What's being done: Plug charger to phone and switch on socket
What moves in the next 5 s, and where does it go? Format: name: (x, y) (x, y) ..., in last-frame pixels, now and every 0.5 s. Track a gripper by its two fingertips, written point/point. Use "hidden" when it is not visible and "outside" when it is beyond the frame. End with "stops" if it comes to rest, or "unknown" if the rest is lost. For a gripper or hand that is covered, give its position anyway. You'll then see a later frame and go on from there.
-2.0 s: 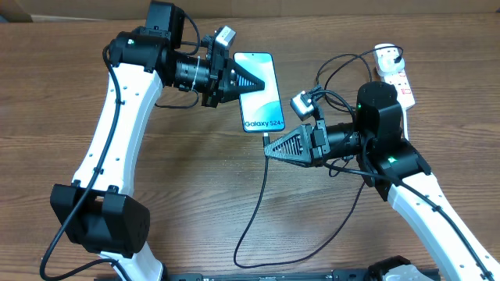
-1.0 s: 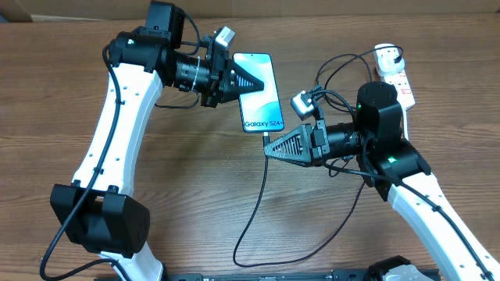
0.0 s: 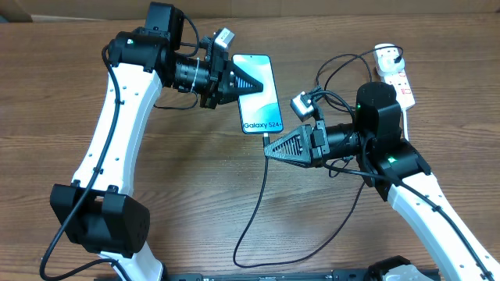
Galaxy smartphone with blue screen: (258, 94) (257, 95) (257, 95) (256, 97) (255, 98) (253, 100) (252, 101) (252, 101) (252, 101) (248, 98) (243, 94)
black charger cable plug: (266, 141) (265, 142) (264, 143) (263, 144) (261, 144) (260, 145) (259, 146) (258, 146) (258, 146) (255, 143) (252, 139)
robot's left gripper: (261, 89)/(261, 89) (261, 89)/(261, 89) (260, 91)/(260, 91) (260, 92)/(260, 91) (259, 94)/(259, 94) (257, 94)/(257, 94) (255, 97)/(255, 97) (255, 97)/(255, 97) (255, 97)/(255, 97) (255, 98)/(255, 98) (250, 92)/(250, 92)
robot's right gripper: (267, 153)/(267, 153) (264, 154)/(264, 154) (264, 154)/(264, 154) (264, 154)/(264, 154) (262, 155)/(262, 155) (261, 154)/(261, 154) (260, 155)/(260, 155) (260, 154)/(260, 154) (260, 154)/(260, 154) (260, 154)/(260, 154) (258, 139)/(259, 147)

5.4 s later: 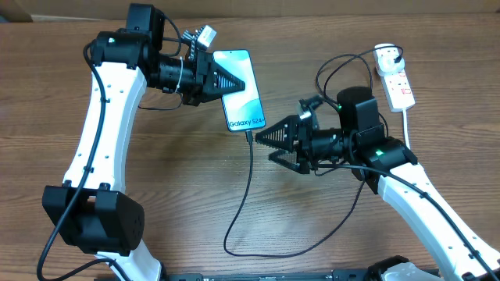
Galaxy smartphone with blue screen: (239, 91) (231, 99) (231, 111) (225, 119) (229, 123) (248, 120) (273, 118) (273, 121) (273, 123) (270, 124) (267, 124)
black charger cable plug: (249, 137) (239, 143) (235, 152) (227, 155) (233, 158) (252, 156) (276, 154) (276, 155) (276, 156) (272, 156) (269, 156)
robot's left gripper: (241, 87)/(242, 87) (224, 94)/(225, 94) (231, 109)/(231, 109) (223, 121)/(223, 121) (225, 122)/(225, 122) (247, 124)/(247, 124) (273, 106)/(273, 106) (278, 123)/(278, 123) (274, 120)/(274, 120) (271, 121)/(272, 121) (263, 122)/(268, 121)
robot's right gripper: (260, 140)/(272, 156) (272, 144)/(295, 156) (308, 117)/(347, 130) (326, 119)/(366, 134) (331, 119)/(371, 135) (331, 120)/(371, 136) (331, 122)/(372, 139) stops

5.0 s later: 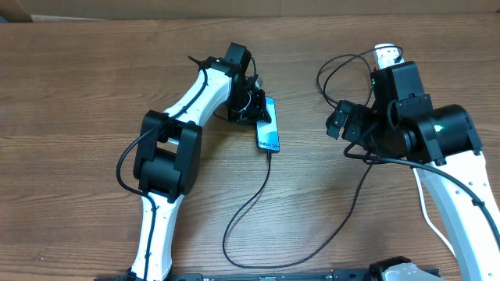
Galaxy smartphone with blue screen: (267, 124) (260, 125) (254, 126) (248, 126) stops
black charger cable plug: (269, 156) (262, 157) (256, 158) (251, 158) stops
robot's left gripper: (263, 122)/(268, 121) (252, 124)/(263, 122) (240, 124)/(254, 122) (230, 123)/(245, 121) (218, 83)/(249, 78) (166, 77)/(208, 65) (177, 73)/(219, 65) (171, 77)/(214, 69) stops
robot's right gripper: (332, 124)/(372, 140) (332, 124)/(372, 140) (332, 124)/(372, 140) (332, 124)/(372, 140) (332, 123)/(372, 139) (337, 104)/(377, 121) (395, 64)/(438, 87) (426, 24)/(471, 47) (448, 33)/(488, 55) (440, 39)/(473, 61) (423, 58)/(455, 77)

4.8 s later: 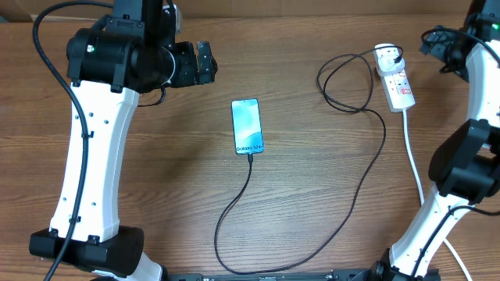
robot's right gripper: (429, 49)/(462, 69) (418, 67)/(449, 85) (413, 71)/(442, 92) (412, 73)/(439, 94) (407, 76)/(433, 97) (405, 73)/(431, 95) (406, 71)/(431, 94) (408, 71)/(433, 94) (409, 70)/(434, 93) (409, 72)/(433, 96) (407, 74)/(431, 97)

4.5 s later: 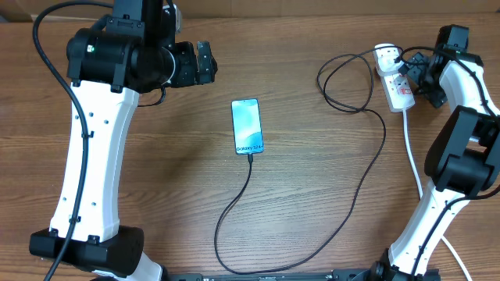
robot's right gripper: (409, 72)/(433, 96) (407, 74)/(431, 97) (405, 74)/(429, 97) (404, 75)/(428, 98) (402, 76)/(426, 99) (411, 71)/(436, 95) (440, 54)/(471, 85) (433, 79)/(464, 111) (397, 93)/(435, 115) (386, 151)/(430, 170) (384, 171)/(430, 191)

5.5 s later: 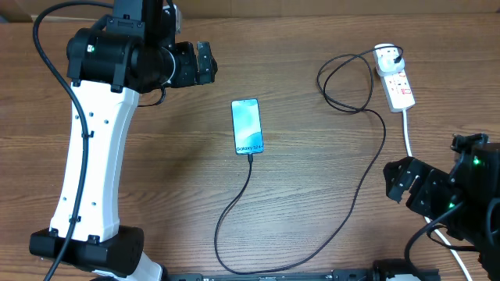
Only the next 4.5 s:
robot's left gripper: (170, 77)/(214, 69) (170, 77)/(214, 69) (170, 77)/(213, 69) (170, 77)/(213, 69) (170, 77)/(213, 69) (170, 77)/(213, 69) (170, 77)/(213, 69) (170, 77)/(213, 69) (165, 88)/(209, 81) (140, 92)/(190, 85)
robot's right gripper: (389, 170)/(436, 191) (404, 176)/(456, 188) (372, 158)/(418, 156) (353, 158)/(395, 148) (350, 158)/(391, 150) (350, 160)/(390, 155) stops

